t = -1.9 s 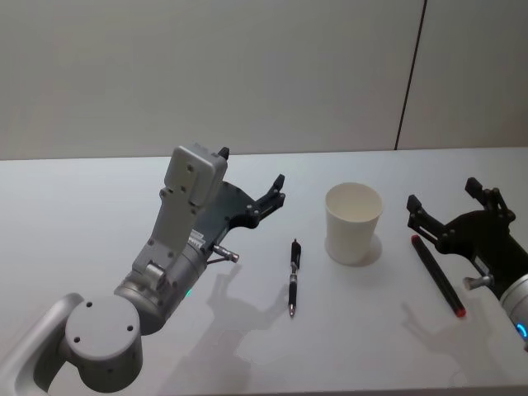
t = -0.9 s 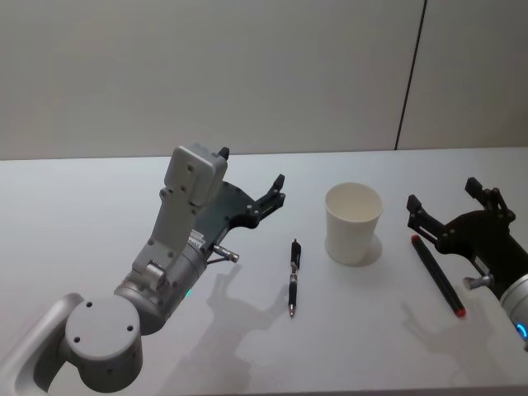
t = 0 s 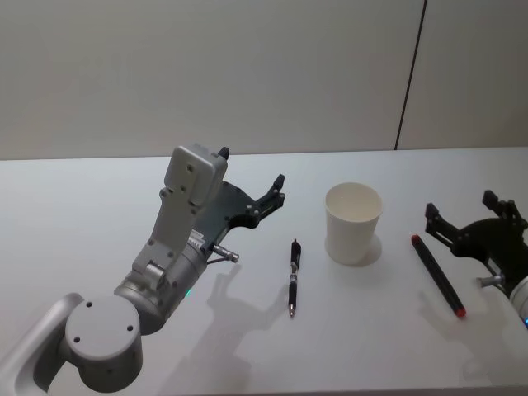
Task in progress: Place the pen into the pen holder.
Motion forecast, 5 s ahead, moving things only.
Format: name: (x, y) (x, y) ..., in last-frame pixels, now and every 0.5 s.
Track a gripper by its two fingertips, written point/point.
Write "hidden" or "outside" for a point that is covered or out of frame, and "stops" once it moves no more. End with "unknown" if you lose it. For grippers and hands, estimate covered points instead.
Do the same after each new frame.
black marker with red ends: (438, 276) (438, 276) (438, 276) (438, 276) (438, 276) (438, 276) (437, 276) (436, 276) (435, 276) (430, 263) (425, 250)
right gripper: (431, 205)/(488, 192) (444, 221)/(498, 212) (424, 227)/(475, 219) (403, 231)/(453, 224) (394, 235)/(443, 230) (392, 239)/(442, 234) (397, 243)/(435, 239) (402, 247)/(428, 244) (408, 251)/(421, 249) (408, 236)/(421, 235) (408, 222)/(421, 220)

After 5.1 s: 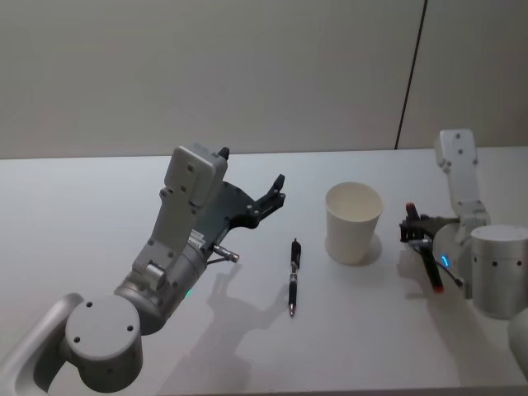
black marker with red ends: (424, 247) (414, 210) (401, 171) (381, 132) (365, 122) (353, 131) (345, 142) (343, 152) (341, 162) (340, 189) (341, 216)
right gripper: (408, 219)/(422, 217) (400, 179)/(413, 177) (387, 139)/(400, 135) (368, 100)/(382, 95) (351, 91)/(365, 85) (337, 102)/(351, 95) (329, 113)/(342, 106) (327, 124)/(340, 117) (326, 132)/(339, 124) (321, 139)/(342, 126) (317, 137)/(354, 117)

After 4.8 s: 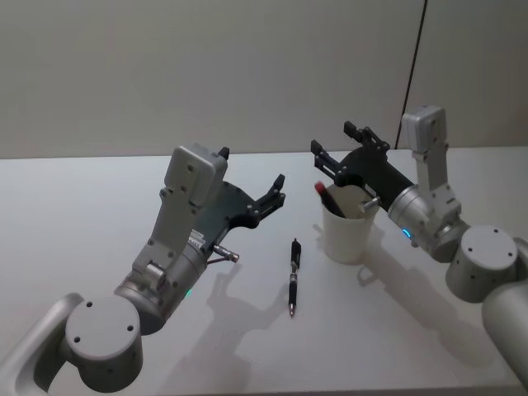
right gripper: (314, 143)/(347, 124) (322, 128)/(364, 108) (341, 111)/(391, 94) (375, 107)/(428, 98) (398, 132)/(452, 125) (412, 158)/(466, 151) (427, 174)/(482, 167) (431, 175)/(486, 168) (435, 176)/(490, 169) stops

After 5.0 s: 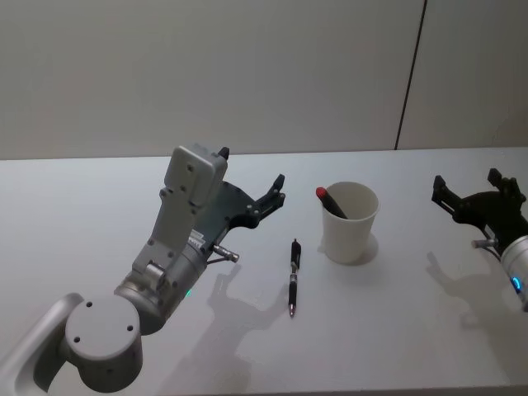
left gripper: (226, 149)/(281, 177) (226, 149)/(281, 177) (229, 161)/(283, 186) (232, 173)/(284, 196) (242, 191)/(292, 210) (255, 212)/(304, 228) (266, 230)/(314, 246) (269, 244)/(316, 263) (269, 255)/(314, 278) (272, 264)/(309, 285) (279, 273)/(302, 286)

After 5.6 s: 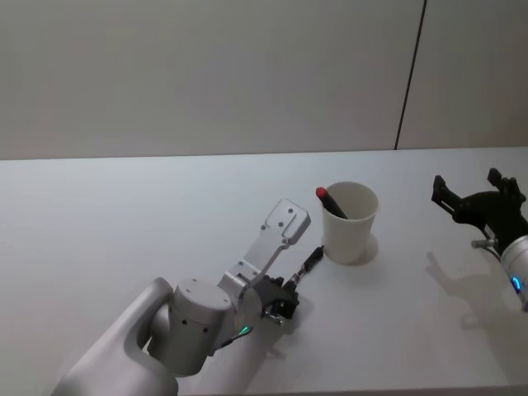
black and silver click pen: (299, 276) (281, 264) (263, 252) (238, 217) (228, 180) (236, 142) (270, 123) (304, 103) (342, 98) (359, 102) (365, 103)
left gripper: (287, 283)/(293, 286) (270, 271)/(276, 275) (253, 260)/(258, 263) (229, 226)/(235, 229) (219, 191)/(225, 194) (223, 157)/(230, 160) (251, 140)/(259, 146) (278, 123)/(289, 132) (311, 118)/(321, 129) (325, 121)/(335, 133) (330, 123)/(340, 134)
right gripper: (439, 177)/(493, 171) (439, 177)/(493, 171) (439, 177)/(493, 171) (439, 177)/(493, 171) (439, 177)/(493, 171) (439, 177)/(493, 171) (439, 177)/(493, 171) (439, 177)/(493, 171) (439, 177)/(493, 171) (431, 177)/(485, 167) (427, 177)/(480, 164)

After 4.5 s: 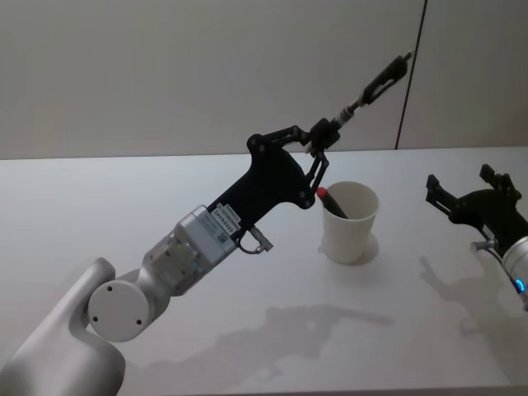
right gripper: (431, 177)/(485, 167) (427, 177)/(480, 164) (419, 175)/(468, 157) (409, 169)/(455, 145) (416, 158)/(456, 130) (427, 154)/(461, 120) (429, 144)/(460, 108) (415, 130)/(449, 97) (398, 116)/(434, 86) (373, 99)/(415, 72) (356, 88)/(390, 68)

